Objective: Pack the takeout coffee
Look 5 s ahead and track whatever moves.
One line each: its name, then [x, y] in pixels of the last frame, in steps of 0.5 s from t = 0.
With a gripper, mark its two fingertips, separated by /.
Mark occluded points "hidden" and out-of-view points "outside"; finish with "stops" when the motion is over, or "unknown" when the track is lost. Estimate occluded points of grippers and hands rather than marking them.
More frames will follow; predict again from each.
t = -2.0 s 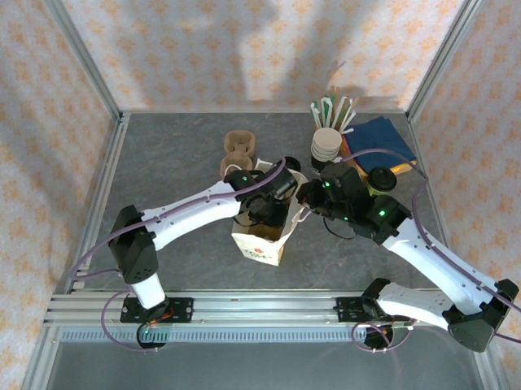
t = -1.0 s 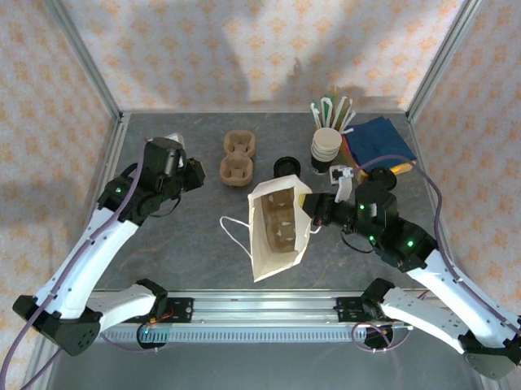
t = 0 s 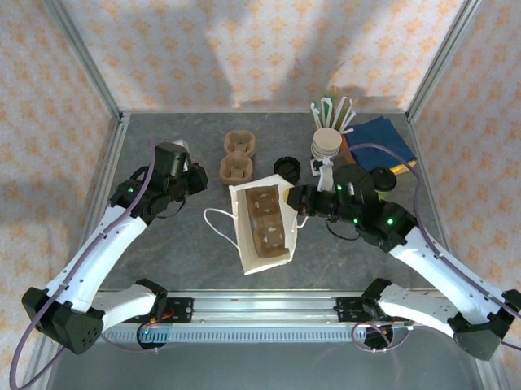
white paper bag: [263, 223] [257, 215] [266, 210] [273, 202] stops
robot's left gripper: [199, 176]/[203, 175] [197, 174]/[200, 172] [193, 172]/[196, 171] [190, 170]/[194, 169] [188, 170]/[193, 169] [184, 168]/[193, 166] [168, 183]/[191, 175] [170, 194]/[193, 184] [172, 196]/[195, 186] stops
robot's right gripper: [285, 195]/[285, 195] [278, 184]/[278, 184] [290, 176]/[290, 176] [293, 166]/[295, 167] [291, 151]/[304, 155] [325, 133]/[348, 140] [384, 160]/[409, 176] [377, 167]/[403, 182] [374, 174]/[400, 186] [373, 171]/[397, 182] [373, 174]/[394, 183]

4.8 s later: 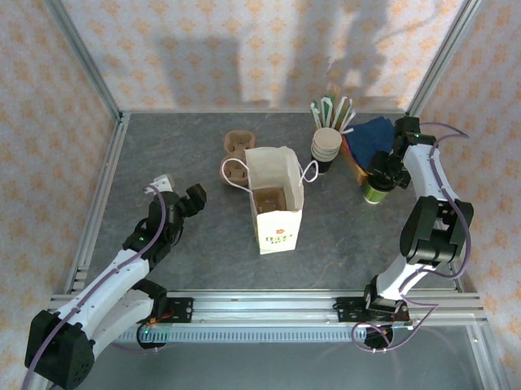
green coffee cup with black lid: [379, 185] [379, 185] [379, 185] [374, 187] [363, 194] [339, 207] [331, 212] [331, 212] [331, 212] [331, 212] [333, 187]
robot's left gripper: [175, 196]/[197, 186] [177, 196]/[199, 186] [180, 197]/[201, 188] [181, 198]/[202, 188] [181, 198]/[202, 188] [182, 198]/[203, 189] [182, 198]/[203, 189] [182, 198]/[204, 189] [182, 198]/[204, 189] [182, 198]/[203, 189] [187, 196]/[205, 189]
robot's right gripper: [373, 173]/[394, 183] [373, 174]/[394, 184] [372, 175]/[393, 184] [369, 175]/[389, 183] [359, 183]/[379, 190] [329, 197]/[350, 202] [322, 204]/[345, 208] [322, 205]/[344, 208] [322, 205]/[344, 208] [323, 204]/[342, 207] [326, 180]/[345, 184]

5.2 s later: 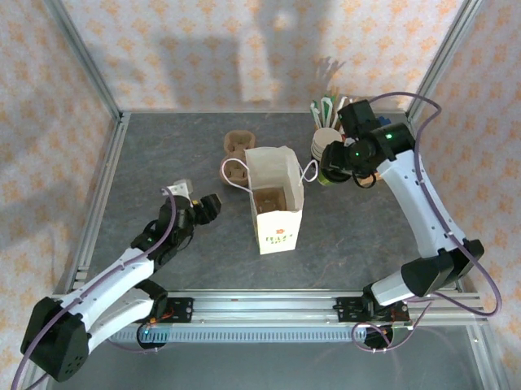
green coffee cup with black lid: [334, 170] [317, 142] [278, 158] [271, 181] [273, 195] [276, 206] hidden hidden hidden hidden hidden
robot's left gripper: [196, 201]/[215, 196] [208, 213]/[226, 210] [212, 214]/[230, 212] [213, 214]/[231, 212] [219, 216]/[237, 215] [229, 220]/[247, 222] [236, 221]/[254, 224] [230, 222]/[247, 226] stops
robot's right gripper: [329, 164]/[349, 169] [318, 136]/[338, 142] [280, 152]/[300, 155] [268, 176]/[289, 178] [266, 189]/[286, 189] [268, 200]/[288, 200] [268, 205]/[287, 204] [266, 209]/[285, 207] [270, 213]/[289, 211] stops

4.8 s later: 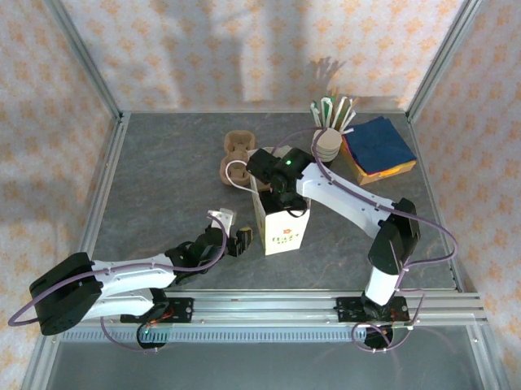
robot's right gripper: [271, 216]/[289, 213] [271, 217]/[290, 214] [272, 217]/[290, 214] [273, 218]/[291, 215] [275, 217]/[293, 214] [278, 220]/[296, 216] [277, 226]/[294, 221] stops

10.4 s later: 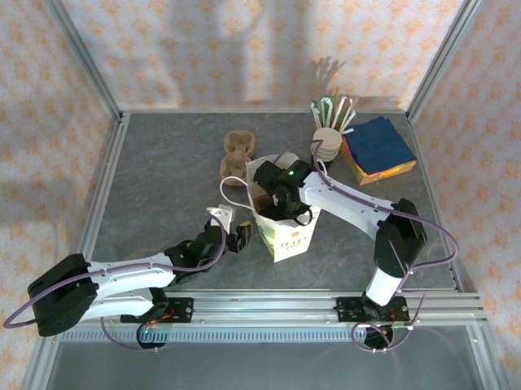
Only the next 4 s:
robot's right gripper: [270, 231]/[299, 222] [268, 229]/[298, 220] [265, 223]/[294, 214] [263, 220]/[293, 211] [262, 217]/[293, 208] [263, 217]/[293, 208] [262, 216]/[292, 207] [258, 206]/[289, 198] [254, 186]/[286, 180]

